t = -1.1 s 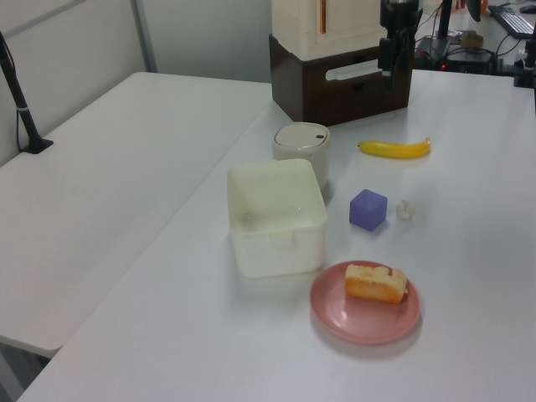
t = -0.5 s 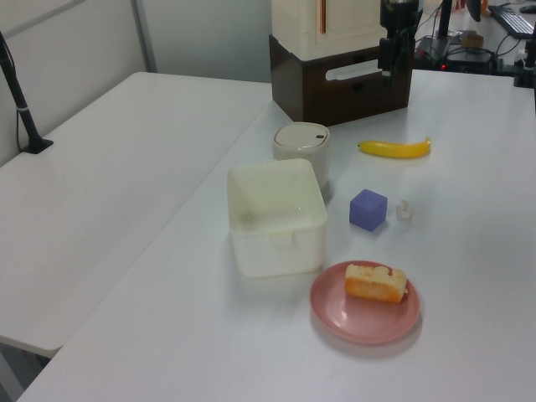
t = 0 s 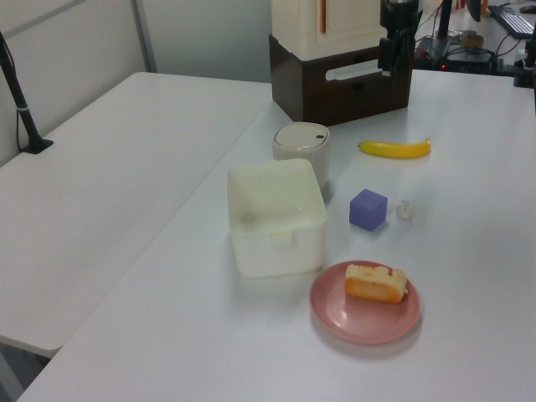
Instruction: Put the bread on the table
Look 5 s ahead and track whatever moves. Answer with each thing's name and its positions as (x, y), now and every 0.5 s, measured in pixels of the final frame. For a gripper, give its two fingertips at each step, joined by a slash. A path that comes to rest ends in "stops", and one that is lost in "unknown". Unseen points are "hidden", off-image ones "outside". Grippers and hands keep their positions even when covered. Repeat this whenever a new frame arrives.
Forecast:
toasted bread piece: (376, 284) (376, 284) (376, 284) (376, 284) (376, 284) (376, 284) (376, 284) (376, 284) (376, 284) (375, 267) (371, 219)
gripper: (402, 72)/(388, 86) (403, 72)/(388, 86) (402, 74)/(388, 89) (399, 91)/(387, 107) (393, 123)/(380, 141) (387, 150)/(374, 171) (380, 184)/(368, 210) (379, 233)/(371, 266) (380, 262)/(372, 296) (370, 276)/(369, 284) (372, 223)/(371, 228)

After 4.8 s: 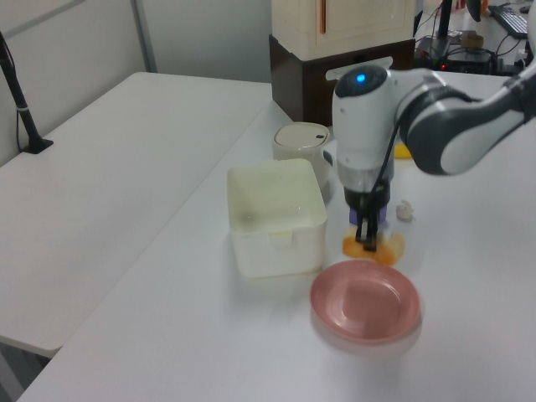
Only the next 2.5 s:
toasted bread piece: (374, 245) (367, 171) (364, 138) (363, 160) stops
gripper: (370, 246)/(369, 251) (367, 169)/(366, 176) (361, 119)/(362, 133) (359, 112)/(357, 138) (392, 87)/(379, 101) (397, 79)/(383, 93)

